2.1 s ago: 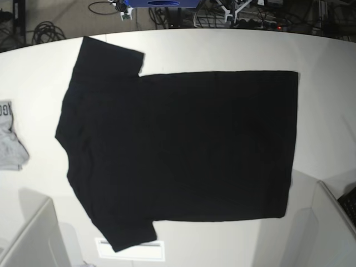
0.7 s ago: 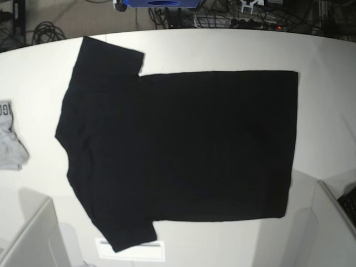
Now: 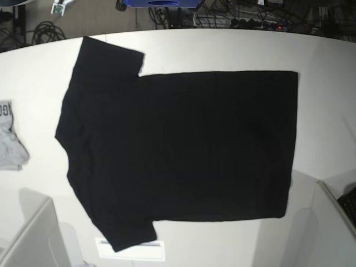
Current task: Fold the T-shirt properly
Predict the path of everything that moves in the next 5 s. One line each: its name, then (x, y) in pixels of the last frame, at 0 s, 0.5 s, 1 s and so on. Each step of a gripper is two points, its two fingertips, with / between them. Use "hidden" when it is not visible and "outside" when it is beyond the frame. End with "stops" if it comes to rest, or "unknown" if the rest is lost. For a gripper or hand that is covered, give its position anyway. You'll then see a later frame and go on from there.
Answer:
black T-shirt: (173, 144) (173, 144) (173, 144) (173, 144) (173, 144) (173, 144) (173, 144) (173, 144) (173, 144) (173, 144) (174, 136)
robot's left gripper: outside (292, 25)/(292, 25) (329, 50)/(312, 53) (332, 63)/(323, 66) (324, 63)/(315, 64) (312, 65)/(302, 66) (306, 59)/(298, 61) (306, 69)/(297, 72) (301, 73)/(288, 77) (299, 80)/(288, 85) (288, 79)/(288, 80)
robot's right gripper: (67, 2)/(67, 2) (55, 51)/(55, 51) (65, 87)/(53, 76) (75, 77)/(65, 68) (84, 79)/(76, 73) (84, 74)/(84, 74) (84, 74)/(84, 74) (85, 73)/(85, 73) (85, 74)/(85, 74) (85, 74)/(85, 73) (84, 71)/(84, 71)

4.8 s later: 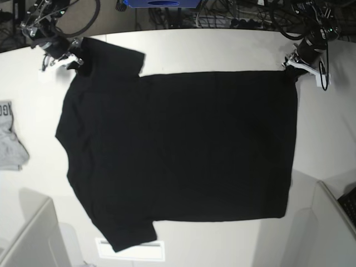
black T-shirt: (173, 144) (175, 127) (175, 132) (177, 151) (177, 153) (176, 155) (176, 155) (177, 154) (177, 154) (177, 154) (178, 150)
robot's left gripper: (287, 82)/(286, 82) (294, 67)/(294, 67) (301, 89)/(300, 89) (306, 115)/(306, 115) (305, 126)/(305, 127) (300, 133)/(299, 133) (300, 134)/(299, 134) (323, 123)/(306, 138) (309, 104)/(296, 120) (302, 112)/(295, 122) (295, 114)/(295, 115)
robot's right gripper: (85, 74)/(85, 74) (81, 53)/(81, 53) (77, 87)/(77, 87) (76, 126)/(76, 126) (85, 149)/(85, 149) (89, 156)/(89, 155) (90, 155)/(90, 155) (68, 146)/(62, 140) (65, 98)/(60, 90) (69, 111)/(66, 100) (63, 117)/(61, 108)

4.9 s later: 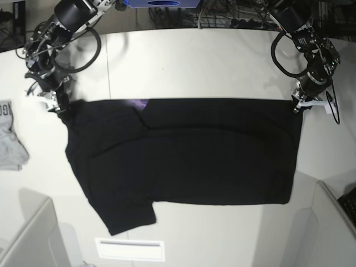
black T-shirt: (177, 154) (182, 133) (185, 112) (185, 101) stops
robot's left gripper: (295, 114)/(295, 115) (302, 98)/(302, 99) (309, 64)/(309, 65) (308, 57)/(307, 58) (308, 56)/(307, 56) (321, 52)/(307, 62) (336, 88)/(336, 88) (330, 94)/(330, 94) (333, 94)/(333, 94) stops
robot's right gripper: (62, 118)/(60, 107) (60, 102)/(59, 101) (63, 64)/(62, 63) (63, 56)/(62, 55) (63, 55)/(62, 54) (52, 54)/(49, 46) (56, 118)/(51, 110) (85, 182)/(72, 171) (103, 172)/(89, 166) (109, 171)/(96, 166) (99, 167)/(95, 166)

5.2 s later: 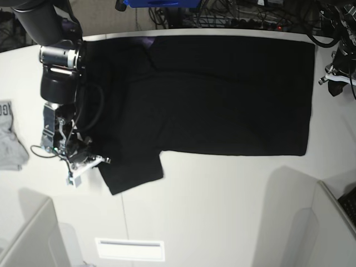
black T-shirt: (185, 100) (185, 100) (185, 100) (185, 100) (184, 100) (182, 98) (183, 85) (184, 81) (186, 76) (187, 74) (188, 73)
robot's left gripper: (333, 95)/(333, 95) (326, 127)/(322, 129) (313, 151)/(296, 160) (308, 154)/(296, 160) (297, 155)/(296, 155) (299, 145)/(298, 145) (311, 122)/(311, 122) (316, 105)/(315, 105) (313, 91)/(312, 91) (317, 86)/(316, 86) (326, 84)/(311, 85)
robot's right gripper: (97, 166)/(97, 166) (97, 167)/(97, 167) (97, 167)/(97, 167) (97, 167)/(97, 166) (94, 174)/(93, 174) (86, 163)/(86, 163) (86, 139)/(85, 139) (75, 100)/(75, 100) (78, 85)/(78, 85) (79, 80)/(79, 80) (86, 70)/(73, 70)

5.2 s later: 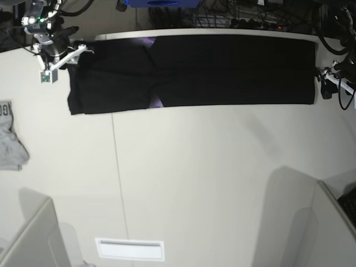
black T-shirt: (189, 72) (189, 72) (185, 90) (183, 91) (183, 91) (183, 91) (191, 91) (190, 91) (174, 91) (167, 91) (166, 91)
robot's left gripper: (343, 94)/(323, 96) (296, 79)/(296, 79) (285, 103)/(285, 103) (319, 107)/(319, 107) (326, 84)/(303, 89) (307, 94)/(286, 97) (298, 91)/(296, 92) (304, 102)/(302, 101) (229, 95)/(227, 93) (203, 97)/(201, 96) (199, 96)/(197, 95)
robot's right gripper: (77, 73)/(65, 72) (91, 86)/(91, 86) (85, 106)/(85, 106) (83, 115)/(83, 115) (84, 107)/(84, 107) (97, 103)/(97, 103) (96, 102)/(96, 102) (93, 104)/(93, 104) (83, 105)/(83, 105) stops

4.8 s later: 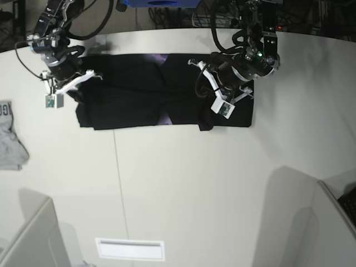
robot's left gripper: (199, 96)/(197, 95) (199, 95)/(197, 94) (195, 91)/(193, 90) (193, 89)/(191, 88) (195, 89)/(193, 87) (195, 96)/(186, 90) (187, 108)/(171, 95) (327, 79)/(327, 79) (303, 80)/(303, 80) (259, 94)/(259, 94) (238, 96)/(238, 96)
robot's right gripper: (81, 105)/(81, 105) (81, 105)/(81, 105) (81, 105)/(81, 105) (81, 106)/(81, 106) (82, 107)/(82, 107) (82, 107)/(82, 107) (81, 107)/(81, 107) (85, 112)/(65, 107) (90, 102)/(72, 97) (96, 98)/(78, 96) (96, 102)/(95, 102)

